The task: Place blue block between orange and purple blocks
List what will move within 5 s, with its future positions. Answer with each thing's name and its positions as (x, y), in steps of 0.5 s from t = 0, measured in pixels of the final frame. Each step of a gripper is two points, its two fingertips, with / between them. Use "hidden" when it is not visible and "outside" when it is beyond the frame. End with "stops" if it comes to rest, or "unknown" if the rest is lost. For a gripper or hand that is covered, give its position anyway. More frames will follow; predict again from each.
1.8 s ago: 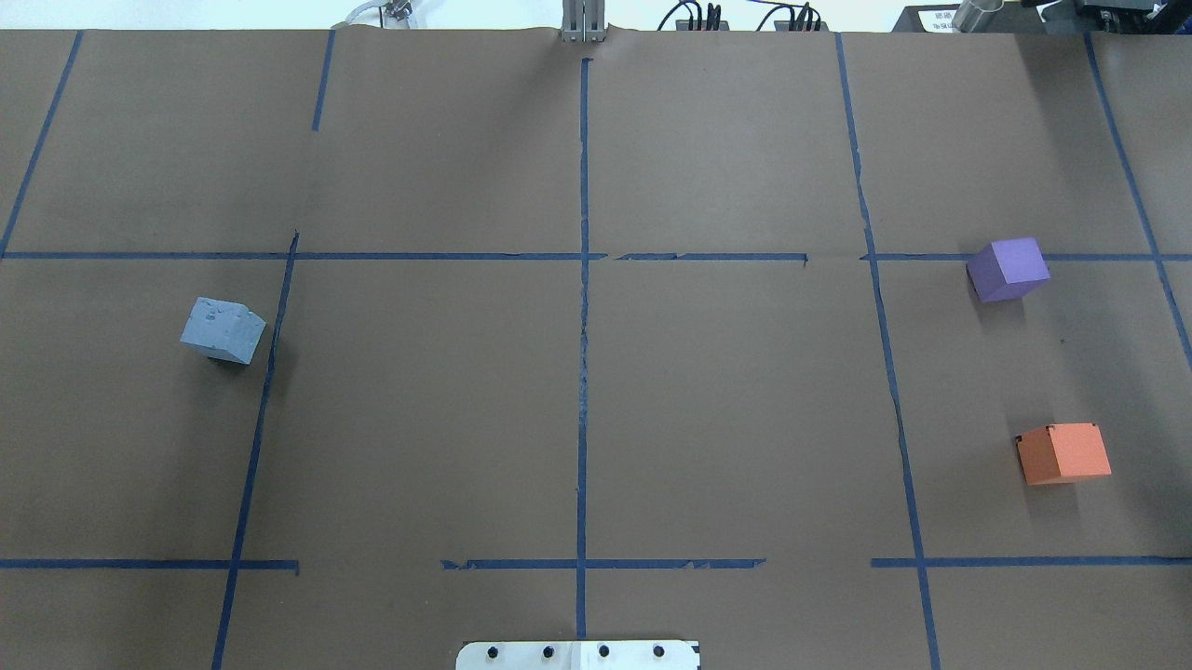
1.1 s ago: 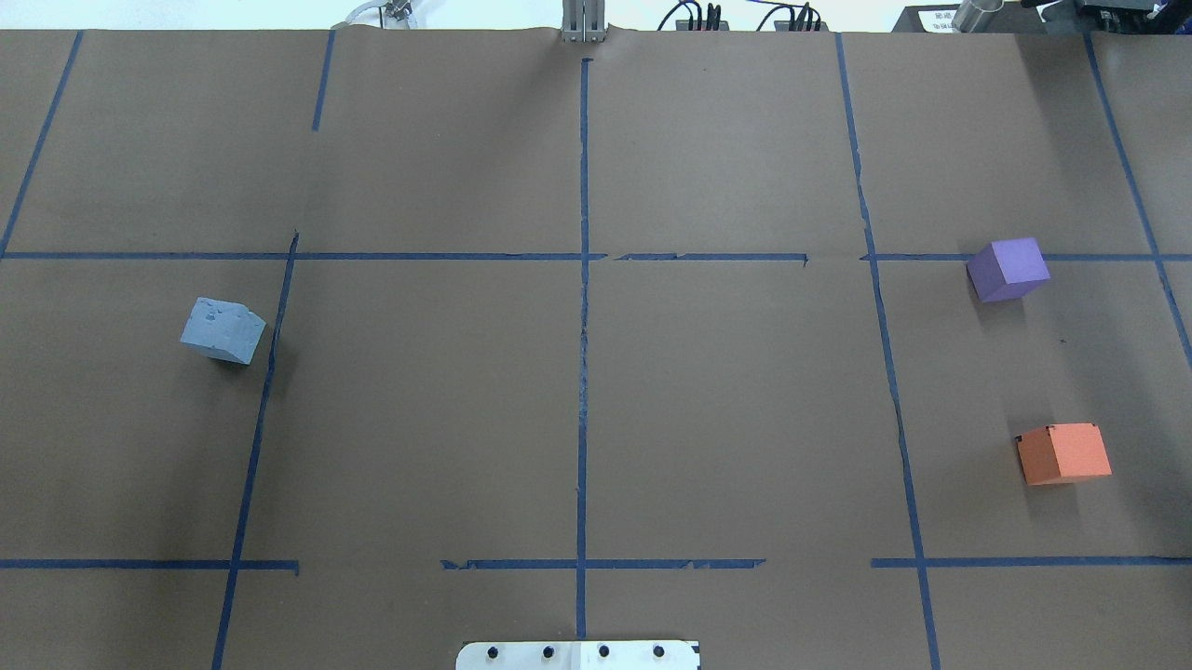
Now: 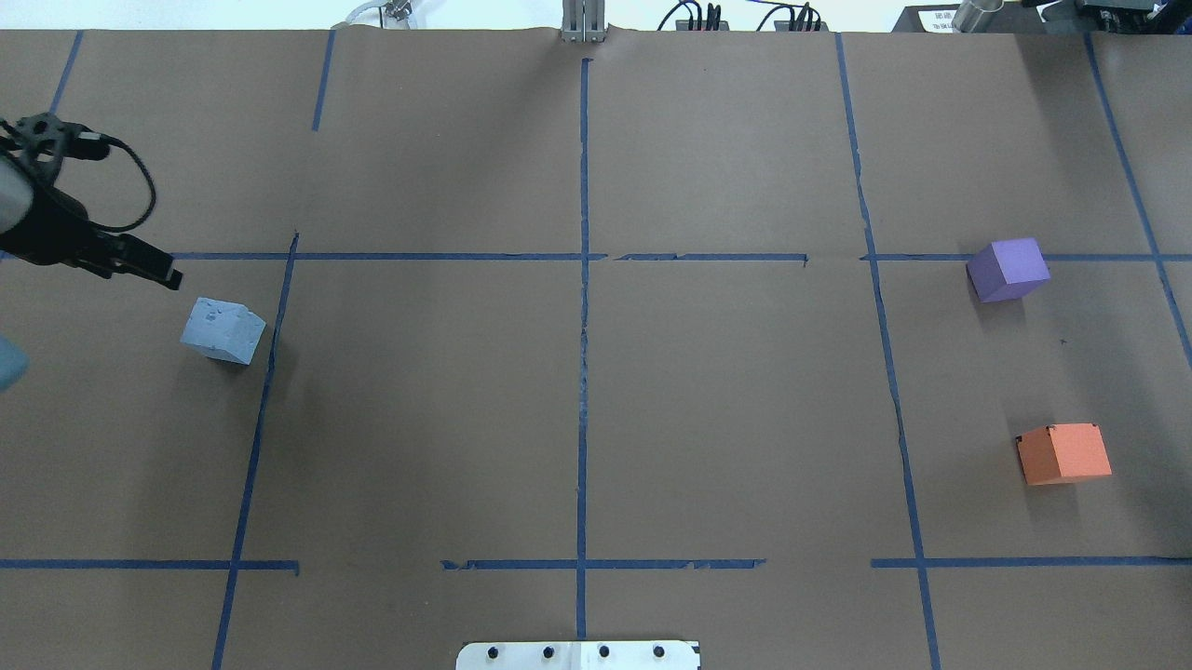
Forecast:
light blue block: (223, 331) (223, 331) (223, 331) (223, 331) (223, 331) (247, 317) (340, 307) (493, 326) (572, 354) stops
robot's left gripper: (123, 280)/(184, 290) (208, 309)/(270, 319) (206, 313)/(268, 323) (198, 317)/(260, 327) (208, 341)/(269, 352) (225, 348)/(277, 357) (315, 309)/(355, 313) (487, 351)/(529, 350) (560, 378)/(601, 377) (519, 321)/(590, 316) (271, 230)/(349, 233)

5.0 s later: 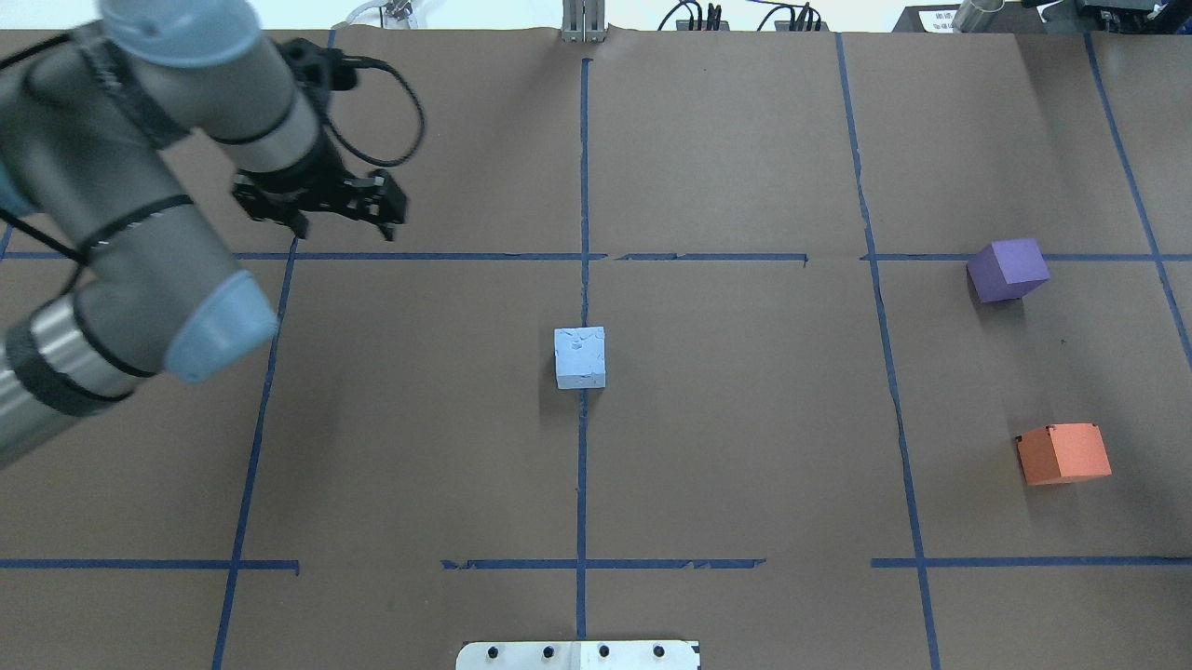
light blue block: (579, 357) (579, 357) (579, 357) (579, 357) (579, 357) (579, 357) (587, 353) (691, 321) (880, 309) (967, 333) (1037, 352)
robot's left gripper: (247, 226)/(326, 230) outside/(24, 221) outside outside outside stops
robot's right gripper: outside (946, 237)/(1021, 228) (702, 297)/(780, 293) (555, 321)/(627, 324) (535, 338)/(605, 339) (549, 361)/(616, 360) (559, 361)/(611, 361) (659, 322)/(704, 320) (878, 314)/(924, 307) (987, 340)/(1034, 337) (1010, 357)/(1056, 355)

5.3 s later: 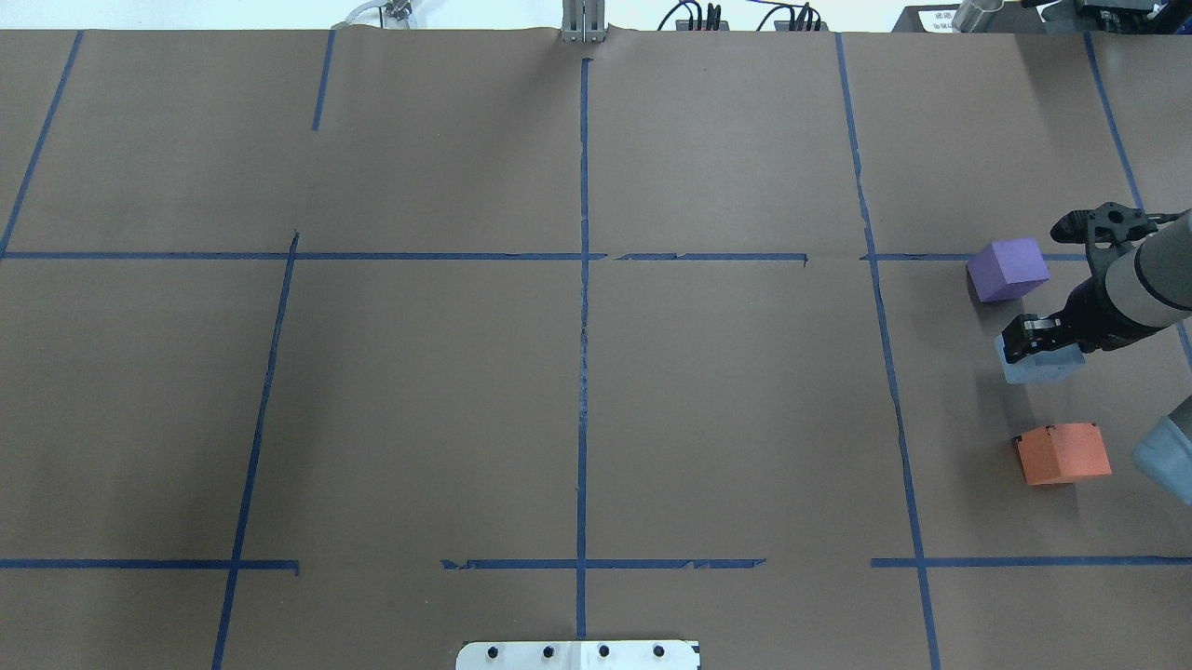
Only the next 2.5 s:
robot's right gripper: (1011, 358)/(1055, 358) (1006, 347)/(1072, 346) (1136, 302)/outside outside outside outside

